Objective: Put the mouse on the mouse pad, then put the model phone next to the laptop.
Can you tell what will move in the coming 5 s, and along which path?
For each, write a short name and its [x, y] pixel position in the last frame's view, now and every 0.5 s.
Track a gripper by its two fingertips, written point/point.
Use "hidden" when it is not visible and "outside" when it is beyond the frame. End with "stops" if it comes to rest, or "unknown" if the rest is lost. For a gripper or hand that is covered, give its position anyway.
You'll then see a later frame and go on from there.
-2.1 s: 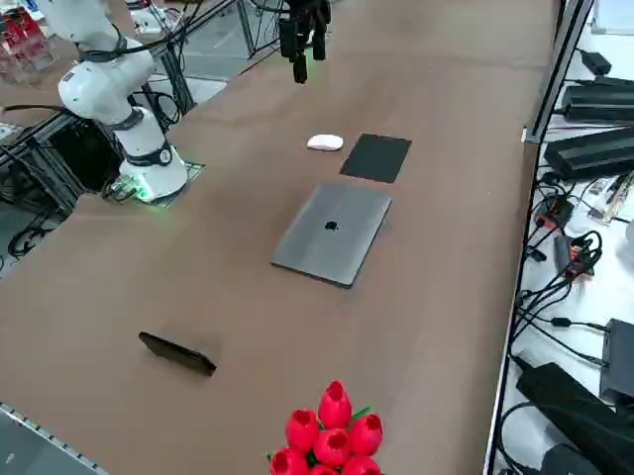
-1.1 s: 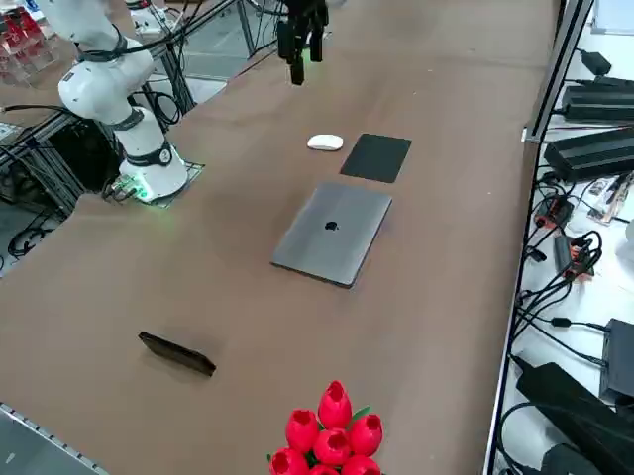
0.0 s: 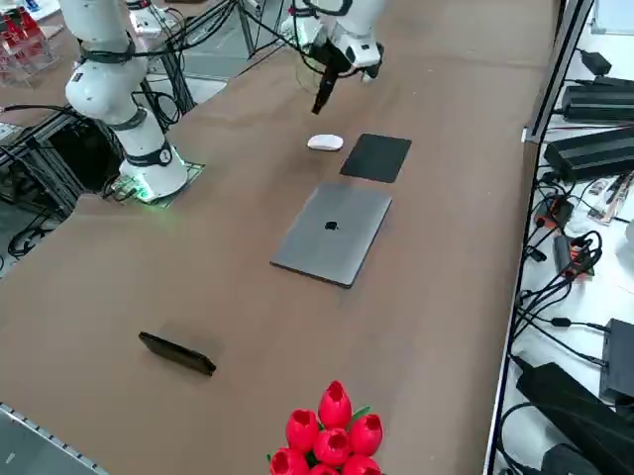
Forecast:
white computer mouse: [325, 142] [325, 142] [325, 142] [325, 142] [325, 142] [325, 142] [325, 142] [325, 142] [331, 136] [346, 130] [371, 126]
gripper: [315, 113]/[323, 91] [326, 130]/[336, 110] [324, 142]/[334, 124] [323, 145]/[333, 126] [323, 148]/[332, 130] [323, 151]/[332, 133] [323, 154]/[332, 136] [324, 153]/[333, 138] [327, 152]/[336, 138] [342, 134]/[351, 120] [370, 138]/[378, 123]

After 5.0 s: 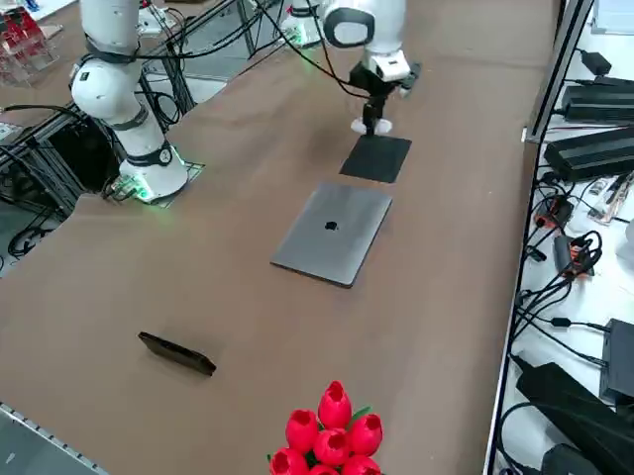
white computer mouse: [371, 126] [377, 138] [382, 149] [384, 152] stops
gripper: [370, 138]/[378, 123] [380, 157]/[388, 143] [382, 160]/[389, 146] [383, 164]/[392, 147] [387, 152]/[396, 134] [368, 132]/[387, 114] [311, 211]/[339, 186] [257, 309]/[284, 273] [191, 343]/[222, 303] [145, 360]/[177, 321] [157, 375]/[184, 338]

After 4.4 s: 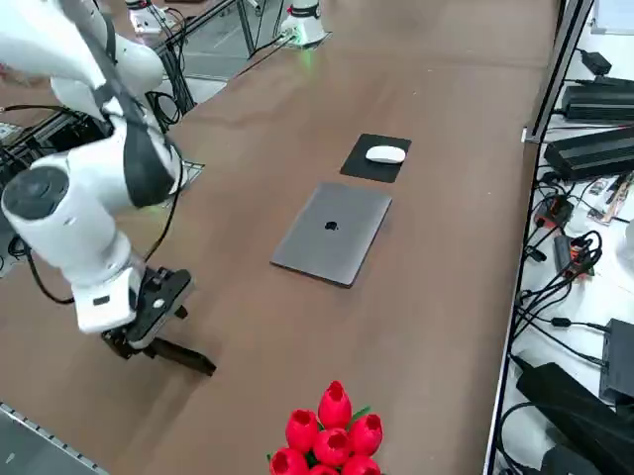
dark green model phone: [177, 354] [177, 354] [177, 354] [199, 334] [255, 288] [291, 269] [294, 283] [293, 292] [292, 301] [290, 310] [290, 310]
gripper: [148, 354]/[181, 315] [156, 372]/[184, 335] [170, 368]/[182, 350] [191, 352]/[195, 345] [259, 293]/[260, 286] [295, 284]/[296, 277] [295, 293]/[296, 286] [293, 294]/[295, 287] [279, 318]/[287, 284] [246, 362]/[257, 319] [261, 312]/[276, 271]

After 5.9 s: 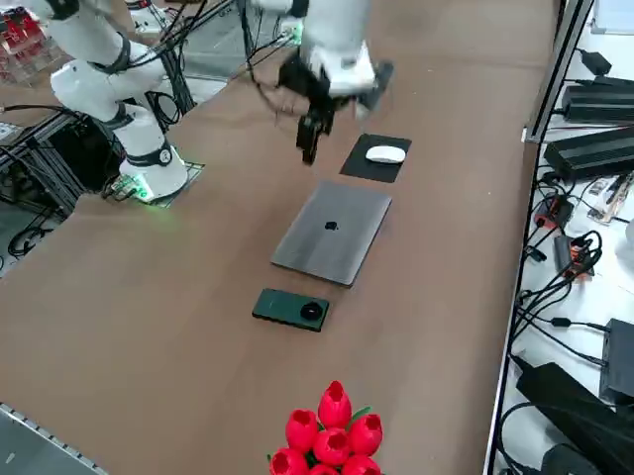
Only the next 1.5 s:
gripper: [307, 165]/[325, 136] [311, 119]/[331, 94] [309, 89]/[330, 66] [298, 88]/[319, 65]

